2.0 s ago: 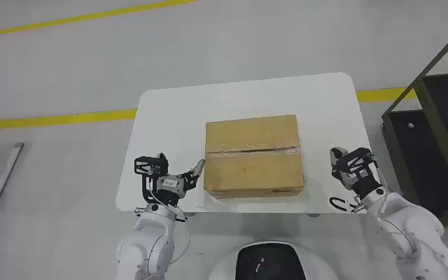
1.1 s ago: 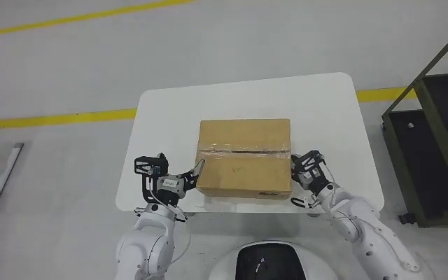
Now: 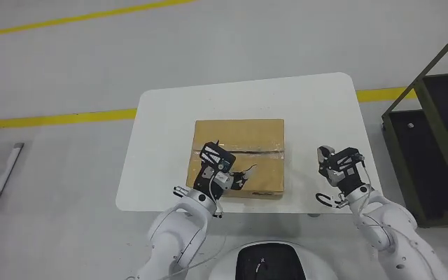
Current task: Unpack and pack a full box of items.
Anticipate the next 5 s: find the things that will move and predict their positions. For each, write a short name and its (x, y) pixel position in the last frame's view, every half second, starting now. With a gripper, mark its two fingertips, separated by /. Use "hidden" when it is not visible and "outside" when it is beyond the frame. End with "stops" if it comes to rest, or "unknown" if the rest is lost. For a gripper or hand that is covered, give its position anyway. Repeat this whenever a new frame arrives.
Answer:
robot's left gripper: (213, 141)/(258, 168) (243, 139)/(283, 174) (263, 135)/(297, 170) (258, 138)/(291, 167) (258, 140)/(287, 163) (262, 146)/(281, 161) (270, 151)/(270, 152) (264, 149)/(264, 150) (254, 140)/(281, 164) (253, 139)/(283, 166) (262, 141)/(278, 155)
robot's right gripper: (318, 148)/(318, 148) (324, 149)/(324, 148) (331, 148)/(332, 148) (330, 148)/(330, 147) (328, 148)/(329, 148) (327, 148)/(327, 148) (327, 148)/(327, 147) (325, 146)/(326, 146) (328, 147)/(328, 147) stops

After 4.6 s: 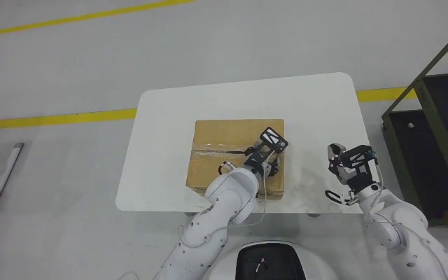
clear packing tape strip: (238, 152) (238, 151) (238, 150) (232, 149) (216, 150) (196, 148) (176, 145) (157, 142) (189, 146) stops
robot's left gripper: (256, 140)/(282, 163) (264, 143)/(276, 153) (267, 141)/(267, 141) (261, 133)/(261, 133) (235, 124)/(235, 125) (160, 121)/(161, 121) (122, 128)/(123, 128) (87, 134)/(117, 135) (71, 137)/(127, 137) (205, 128)/(246, 154) (230, 129)/(259, 162)
robot's right gripper: (328, 146)/(328, 146) (330, 146)/(330, 146) (326, 144)/(326, 144) (302, 131)/(303, 131) (278, 142)/(278, 142) (277, 141)/(277, 141) (277, 139)/(277, 139) (279, 139)/(279, 138) (283, 134)/(283, 134) (316, 130)/(316, 130) (329, 135)/(329, 135)

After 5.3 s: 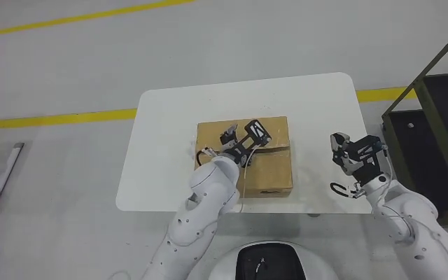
robot's left gripper: (228, 123)/(254, 157) (226, 109)/(250, 142) (234, 109)/(251, 139) (249, 128)/(249, 128) (244, 115)/(251, 130) (227, 78)/(238, 115) (226, 81)/(236, 117) (221, 88)/(243, 122) (205, 131)/(243, 159) (179, 142)/(225, 163) (179, 142)/(225, 163)
robot's right gripper: (331, 135)/(331, 135) (330, 133)/(330, 133) (325, 133)/(325, 133) (323, 134)/(323, 134) (322, 135)/(323, 135) (325, 136)/(325, 135) (324, 137)/(324, 136) (324, 133)/(324, 133) (313, 146)/(314, 145) (305, 148)/(306, 148) (293, 153)/(294, 152)

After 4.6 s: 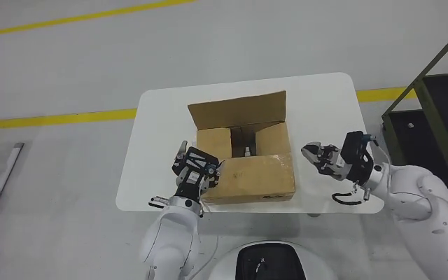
robot's left gripper: (179, 142)/(225, 163) (179, 142)/(225, 163) (179, 142)/(225, 163) (179, 142)/(225, 163) (179, 142)/(225, 163) (173, 140)/(222, 159) (170, 141)/(220, 159) (170, 141)/(220, 159) (170, 141)/(220, 159) (170, 141)/(220, 159) (164, 131)/(215, 148)
robot's right gripper: (300, 149)/(300, 149) (293, 153)/(293, 152) (287, 140)/(287, 140) (286, 142)/(286, 142) (286, 142)/(286, 142) (276, 153)/(287, 134) (283, 163)/(296, 137) (281, 173)/(291, 148) (277, 176)/(284, 155) (273, 168)/(273, 168) (271, 171)/(271, 170)

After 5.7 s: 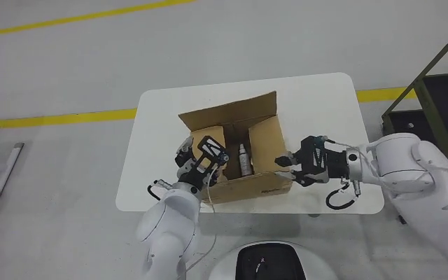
brown cardboard box: (241, 155) (245, 164) (246, 163) (247, 159) (248, 155) stops
robot's left gripper: (184, 138)/(222, 168) (190, 141)/(227, 173) (190, 142)/(226, 176) (191, 143)/(226, 177) (193, 149)/(228, 184) (184, 162)/(219, 194) (182, 163)/(216, 194) (183, 160)/(218, 191) (181, 159)/(217, 190) (179, 159)/(216, 189) (178, 154)/(217, 183)
robot's right gripper: (274, 174)/(275, 160) (284, 146)/(286, 141) (271, 152)/(272, 152) (261, 115)/(261, 115) (261, 98)/(261, 98) (262, 98)/(262, 98) (259, 99)/(259, 99) (256, 124)/(256, 124) (262, 174)/(262, 174) (266, 196)/(266, 196) (305, 136)/(305, 136)

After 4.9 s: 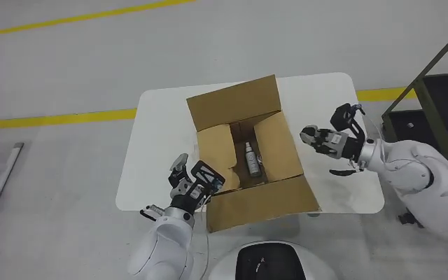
brown cardboard box: (248, 155) (239, 158) (234, 161) (234, 161) (235, 161) (238, 162) (241, 162) stops
clear packing tape strip: (195, 153) (186, 155) (180, 156) (180, 157) (180, 157) hidden hidden hidden hidden hidden hidden
small white spray bottle: (251, 160) (242, 163) (237, 165) (237, 165) (238, 165) (240, 166) (243, 167) (245, 167) (247, 167) stops
clear bottle with blue and white label: hidden hidden (218, 169) (218, 169) (219, 170) (221, 171) (223, 172) (226, 172) (231, 172) (236, 172) (237, 172)
robot's left gripper: (178, 154)/(217, 182) (178, 154)/(217, 183) (182, 153)/(220, 182) (194, 149)/(226, 178) (191, 154)/(213, 171) (199, 159)/(200, 159) (197, 161)/(198, 161) (156, 150)/(196, 160) (120, 147)/(168, 162) (127, 154)/(169, 170) (124, 148)/(170, 163)
robot's right gripper: (299, 135)/(299, 134) (289, 161)/(289, 160) (288, 157)/(288, 157) (289, 147)/(289, 146) (276, 151)/(276, 151) (269, 152)/(269, 152) (278, 146)/(278, 145) (277, 153)/(277, 153) (276, 156)/(276, 155) (276, 156)/(276, 156) (279, 148)/(279, 148)

